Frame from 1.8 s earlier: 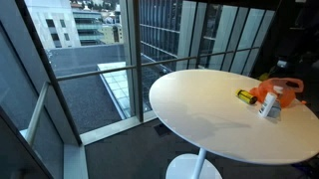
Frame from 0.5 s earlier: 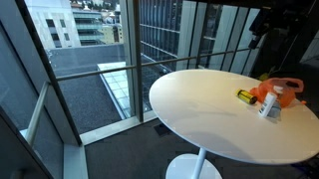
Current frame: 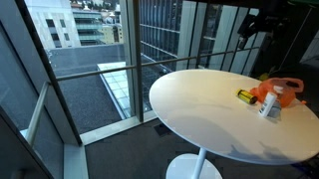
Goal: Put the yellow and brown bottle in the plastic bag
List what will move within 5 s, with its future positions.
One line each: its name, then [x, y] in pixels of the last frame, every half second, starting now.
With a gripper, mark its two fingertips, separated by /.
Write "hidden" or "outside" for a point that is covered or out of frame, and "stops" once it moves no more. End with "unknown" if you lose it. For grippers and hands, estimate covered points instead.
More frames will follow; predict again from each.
gripper: [264, 50]/[242, 49] [261, 52]/[240, 51] [262, 52]/[241, 52] [263, 53]/[242, 53] [264, 59]/[244, 58] [259, 69]/[241, 68] [259, 79]/[242, 78] [257, 85]/[241, 85] [257, 86]/[241, 86] [256, 90]/[240, 91] [256, 93]/[241, 94]

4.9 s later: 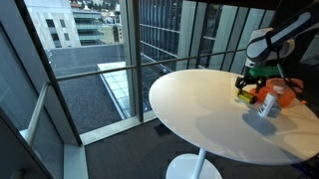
yellow and brown bottle: [246, 96] [245, 93] [244, 90] [243, 86] [251, 79] [259, 73] [270, 73] [277, 77] [281, 82] [280, 86] [280, 90]
gripper: [256, 93]/[241, 93] [256, 96]/[241, 97] [248, 97]/[240, 97] [245, 87]/[237, 87] [252, 78]/[243, 77] [263, 73]/[254, 72] [275, 75]/[265, 74] [282, 79]/[272, 78] [286, 85]/[275, 83] [287, 87]/[276, 86] [287, 89]/[276, 88]

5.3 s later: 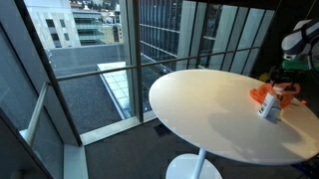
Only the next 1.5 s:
gripper: [290, 88]/[273, 86] [293, 79]/[273, 77] [286, 70]/[266, 69] [283, 65]/[263, 65]

